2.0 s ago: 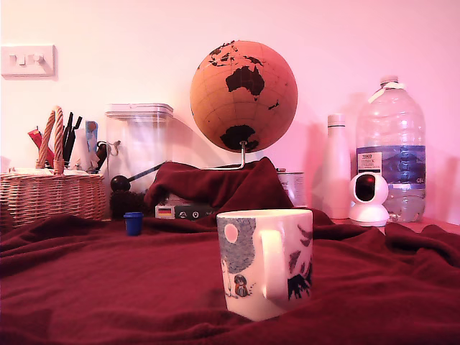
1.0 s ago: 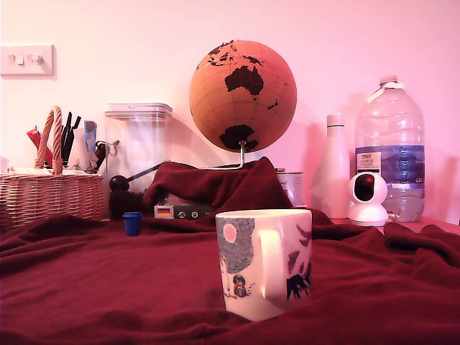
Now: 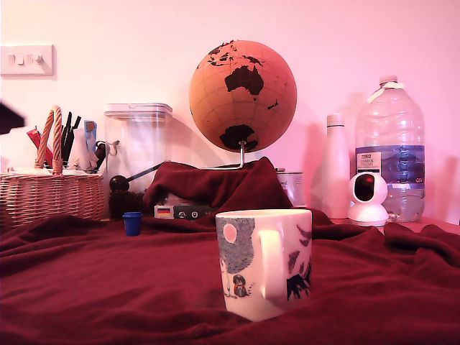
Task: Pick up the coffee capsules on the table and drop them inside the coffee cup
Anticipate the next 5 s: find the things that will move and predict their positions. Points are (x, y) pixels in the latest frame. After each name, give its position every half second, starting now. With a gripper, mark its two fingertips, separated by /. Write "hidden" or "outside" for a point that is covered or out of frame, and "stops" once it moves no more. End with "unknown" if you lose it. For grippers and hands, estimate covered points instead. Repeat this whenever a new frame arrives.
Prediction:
gripper: (8, 125)/(22, 119) (11, 158)/(52, 143) (34, 172)/(74, 159) (64, 194)/(101, 183) (83, 205)/(119, 195) (95, 214)/(129, 205) (98, 214)/(131, 207) (106, 212)/(137, 207) (106, 204)/(137, 198) (114, 219)/(143, 214) (121, 222)/(149, 218)

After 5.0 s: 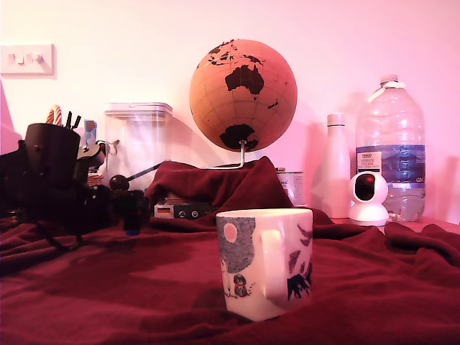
blue coffee capsule: (133, 224) (133, 224) (133, 224) (133, 224) (133, 224) (130, 224) (130, 224) (136, 224) (143, 222) (146, 214) (138, 198)
gripper: (121, 222)/(149, 218) (122, 215)/(150, 212) (118, 223)/(146, 221) (116, 222)/(146, 219) (116, 226)/(143, 223) (120, 227)/(139, 225) (124, 227)/(137, 226) (130, 229)/(142, 229) (140, 228)/(152, 228) (145, 223)/(157, 222) (139, 198)/(151, 196)

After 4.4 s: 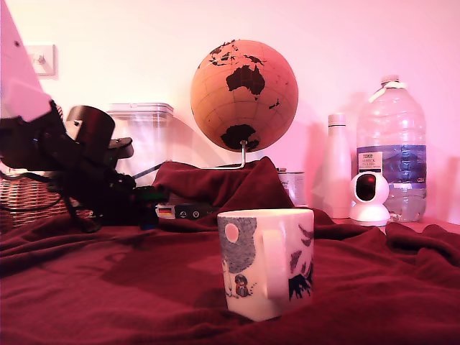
blue coffee capsule: (147, 217) (139, 201) (131, 185) (124, 179) (123, 176) (125, 150) (107, 104) (88, 65) (89, 55) (116, 56) (156, 83)
gripper: (145, 223)/(157, 222) (141, 206)/(153, 204) (131, 188)/(143, 185) (123, 187)/(135, 184) (122, 183)/(135, 178) (132, 162)/(143, 156) (112, 117)/(122, 108) (93, 81)/(101, 67) (93, 81)/(101, 67) (129, 76)/(136, 61) (161, 116)/(169, 102)

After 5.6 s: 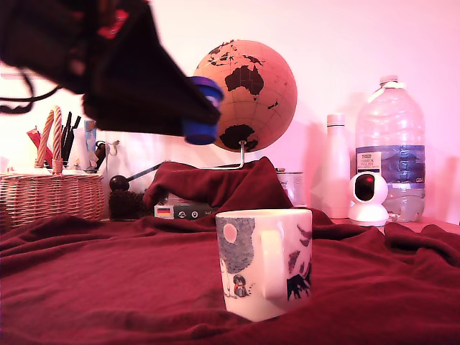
blue coffee capsule: (202, 111) (236, 123) (253, 171) (266, 203) (269, 207) hidden hidden hidden hidden hidden hidden
gripper: (207, 129)/(217, 117) (235, 141)/(246, 131) (254, 202)/(267, 198) (265, 225)/(279, 224) (266, 226)/(280, 224) (258, 227)/(287, 223) (251, 197)/(284, 187) (256, 118)/(263, 112) (222, 72)/(222, 72) (161, 99)/(161, 99) (94, 112)/(94, 112)

